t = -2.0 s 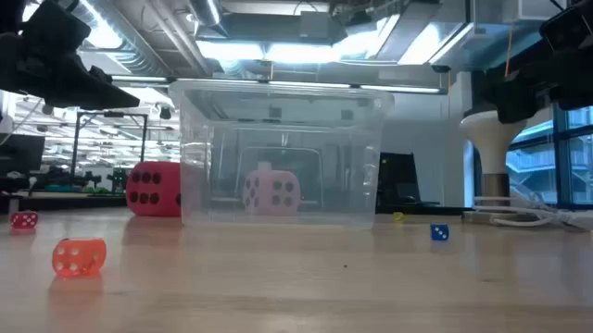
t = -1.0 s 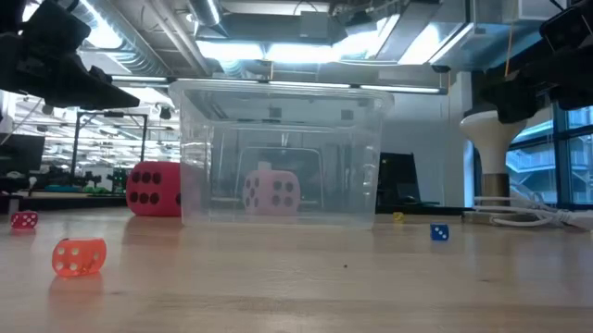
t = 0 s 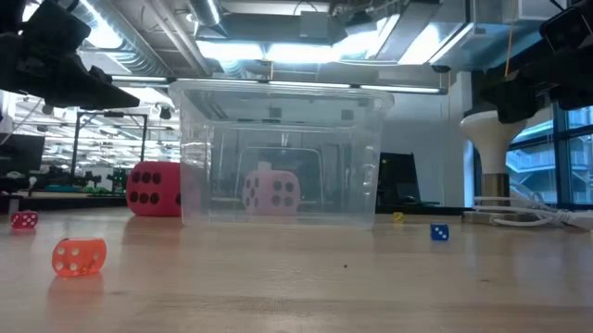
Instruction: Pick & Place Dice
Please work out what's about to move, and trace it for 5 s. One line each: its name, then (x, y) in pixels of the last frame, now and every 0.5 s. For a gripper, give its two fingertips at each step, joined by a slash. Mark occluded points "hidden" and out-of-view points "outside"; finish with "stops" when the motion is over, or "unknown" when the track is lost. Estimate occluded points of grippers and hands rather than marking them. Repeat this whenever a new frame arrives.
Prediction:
robot's left gripper: (138, 105)/(134, 104) (138, 105)/(134, 104) (146, 33)/(142, 25) (151, 36)/(149, 25) (147, 45)/(147, 35) (147, 39)/(147, 29) (155, 3)/outside outside outside outside outside
robot's right gripper: (527, 71)/(480, 93) (527, 71)/(480, 93) (527, 71)/(480, 93) (527, 71)/(480, 93) (524, 57)/(478, 85) outside/(486, 5) outside/(506, 15) outside outside (583, 24)/(551, 84) (567, 136)/(564, 151)

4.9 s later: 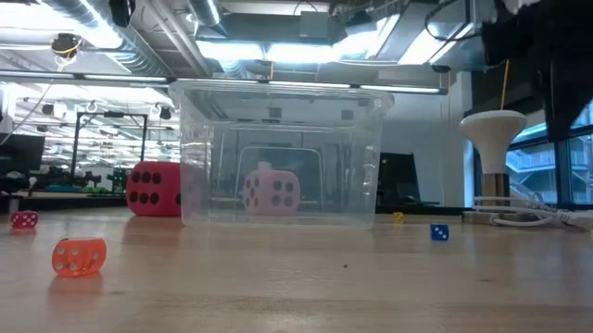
robot's right gripper: (564, 124)/(556, 142) (587, 191)/(580, 186) outside/(580, 224) outside/(591, 244) outside outside outside/(588, 248) (580, 178)/(571, 182) (457, 169)/(450, 172) (436, 184)/(427, 189) (439, 203)/(428, 205)

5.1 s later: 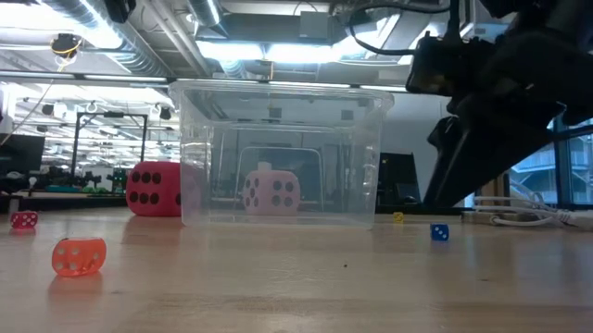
small blue die: (439, 232) (439, 232) (439, 232) (440, 232) (441, 229) (458, 175) (442, 79) (421, 49) (377, 9) (326, 18) (312, 57)
robot's right gripper: (441, 203)/(427, 205) (443, 215)/(428, 206) (446, 246)/(429, 233) (441, 244)/(434, 238) (442, 243)/(439, 241) (461, 175)/(456, 178) (451, 80)/(446, 89) (421, 50)/(418, 58) outside (319, 10)/(321, 16) (292, 85)/(293, 88)

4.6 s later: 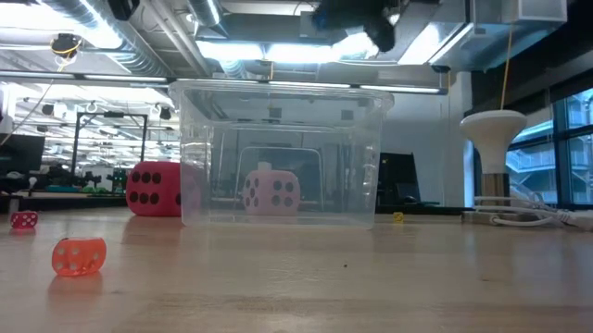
small blue die: (320, 19) (311, 63) (303, 106) (303, 116) (304, 117) (299, 116) (275, 109) (275, 216) stops
robot's left gripper: outside outside outside outside outside outside (219, 9)/outside outside outside (186, 4)/outside (187, 5)/outside
robot's right gripper: (314, 23)/(316, 28) (293, 95)/(295, 98) (297, 116)/(299, 118) (300, 118)/(302, 121) (296, 113)/(305, 124) (294, 109)/(307, 126) (271, 82)/(280, 104) (273, 81)/(282, 102) (335, 15)/(335, 42) outside outside

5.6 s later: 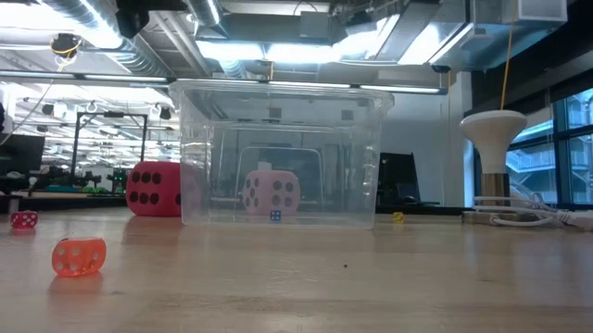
robot's left gripper: (186, 6)/outside (187, 4)/outside (187, 1)/outside outside outside outside outside outside outside outside outside

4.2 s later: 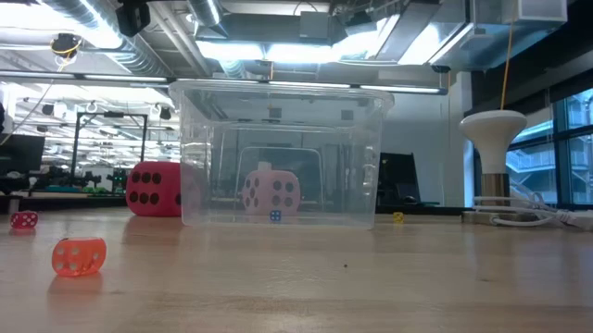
large orange die with black dots: hidden hidden hidden (325, 59) (308, 117) (306, 143) (307, 162) (308, 180) (312, 189) stops
robot's right gripper: outside outside outside/(391, 10) (335, 39)/(341, 47) (317, 106)/(323, 110) (315, 106)/(320, 110) (310, 100)/(322, 112) (309, 96)/(323, 113) (343, 51)/(352, 63) (464, 8)/(471, 20) (591, 50)/outside

